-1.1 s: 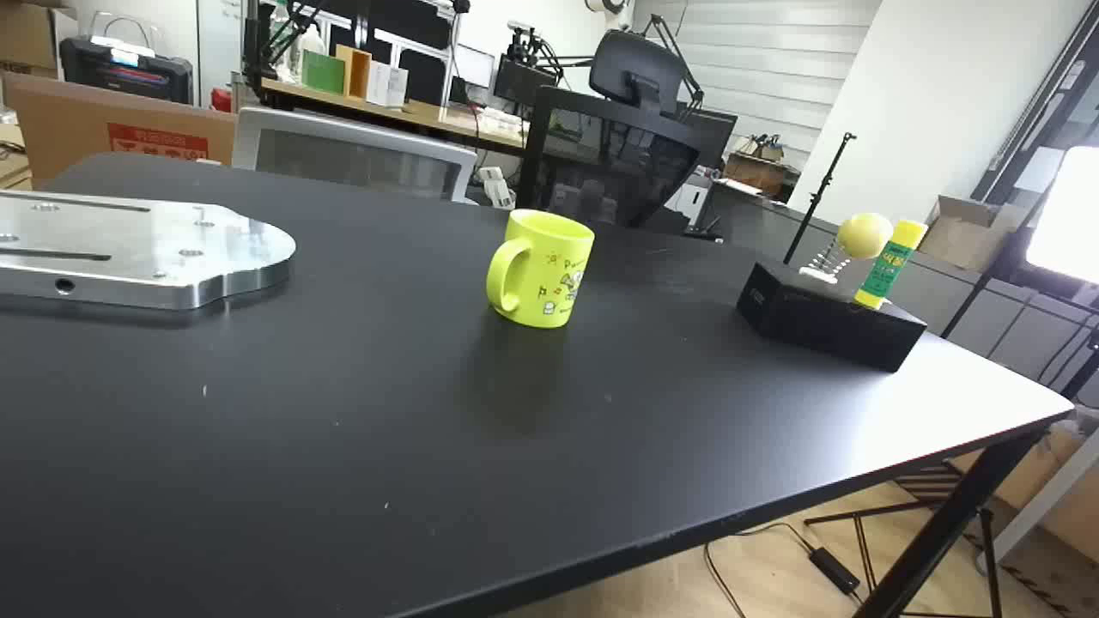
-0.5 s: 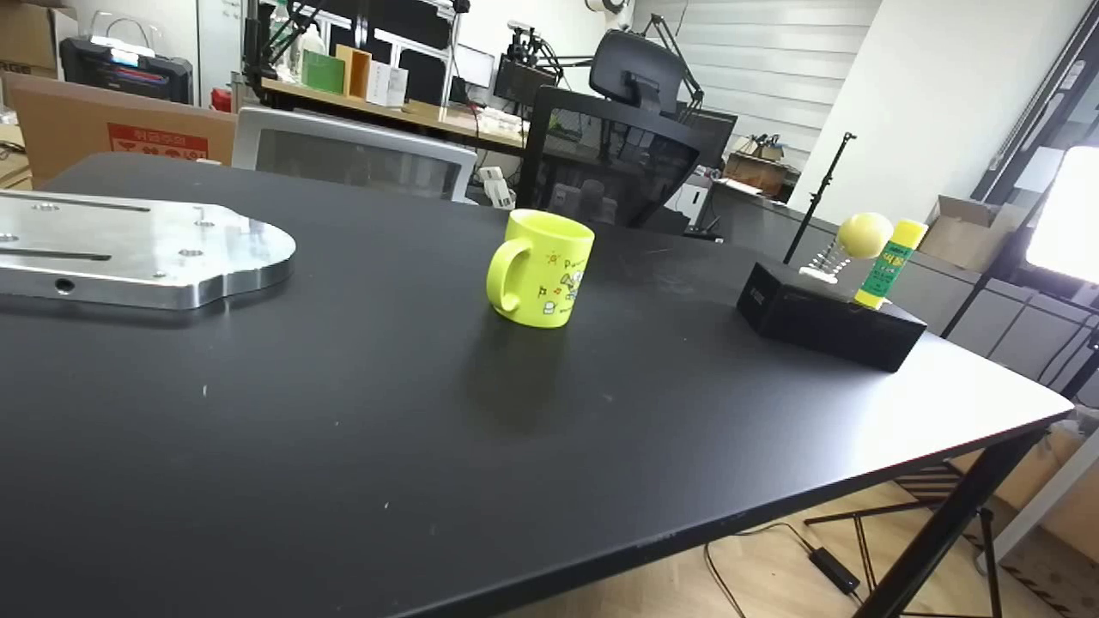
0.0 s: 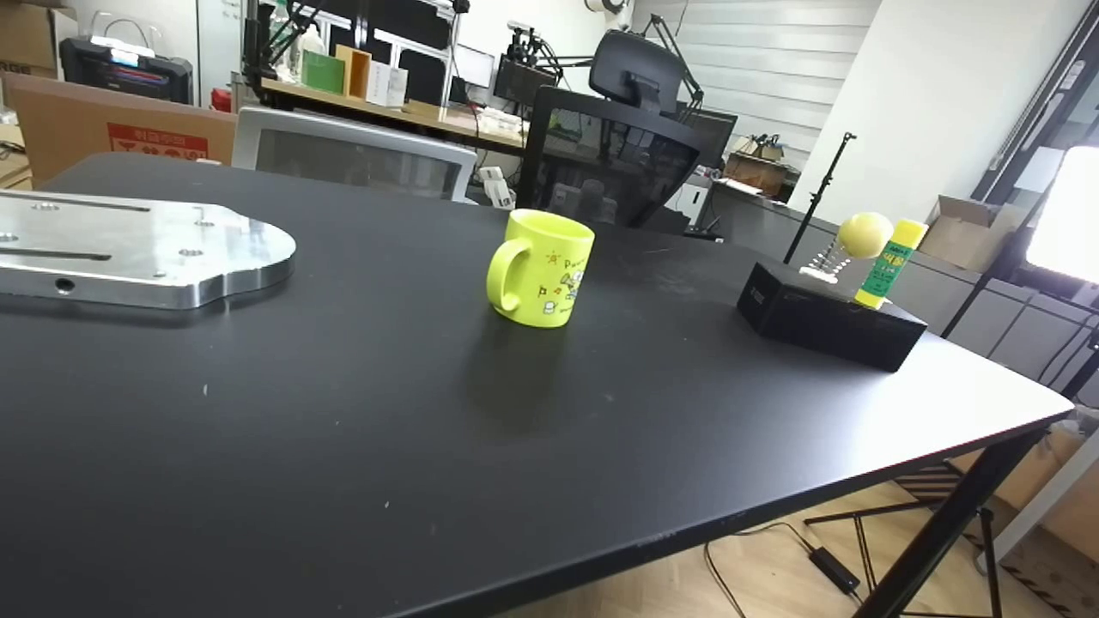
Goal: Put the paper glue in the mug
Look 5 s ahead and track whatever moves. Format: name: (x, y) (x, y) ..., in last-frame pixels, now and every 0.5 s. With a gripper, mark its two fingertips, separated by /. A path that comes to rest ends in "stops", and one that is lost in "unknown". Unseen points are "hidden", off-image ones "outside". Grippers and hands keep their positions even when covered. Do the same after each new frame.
green and yellow glue stick: (890, 264) (890, 264) (890, 264) (890, 264) (889, 264) (886, 253) (891, 187) (858, 179) (766, 163) (711, 155) (655, 147)
black robot gripper: outside (975, 115)/(1042, 132) (940, 147)/(1009, 164) (889, 195)/(960, 210) (880, 232)/(939, 241) (885, 225)/(917, 231) (889, 158)/(921, 163) (856, 150)/(888, 155) (765, 129)/(796, 135) (711, 118)/(743, 125) (657, 107)/(690, 115)

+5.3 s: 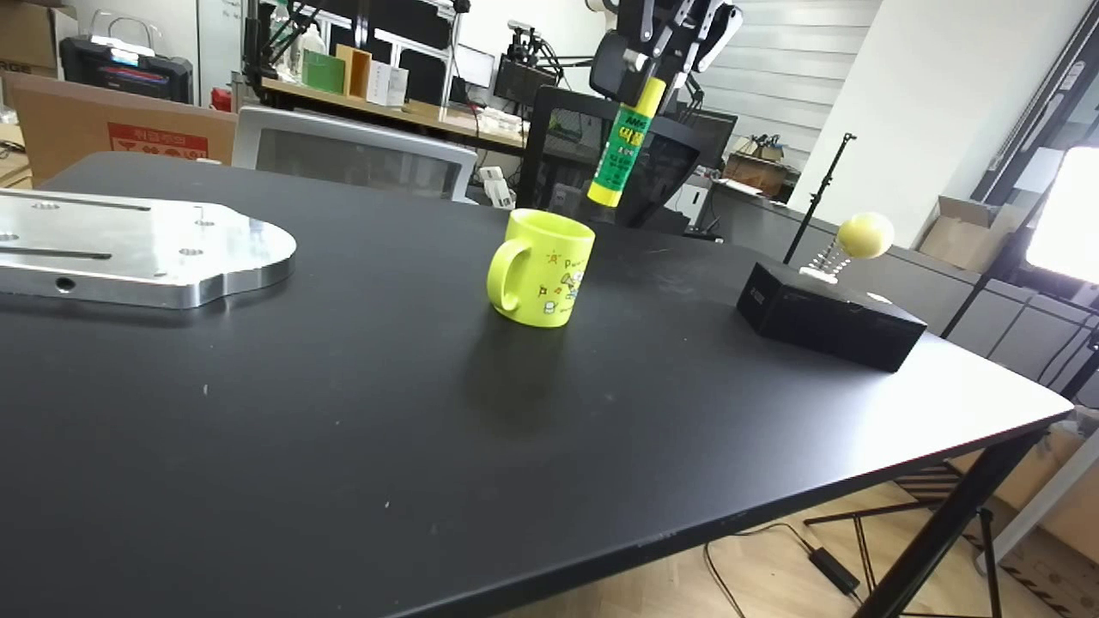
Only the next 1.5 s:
green and yellow glue stick: (625, 143) (591, 175) (572, 204) (543, 244)
black robot gripper: (629, 101)/(661, 110) (593, 136)/(623, 144) (568, 166)/(599, 173) (553, 158)/(605, 171)

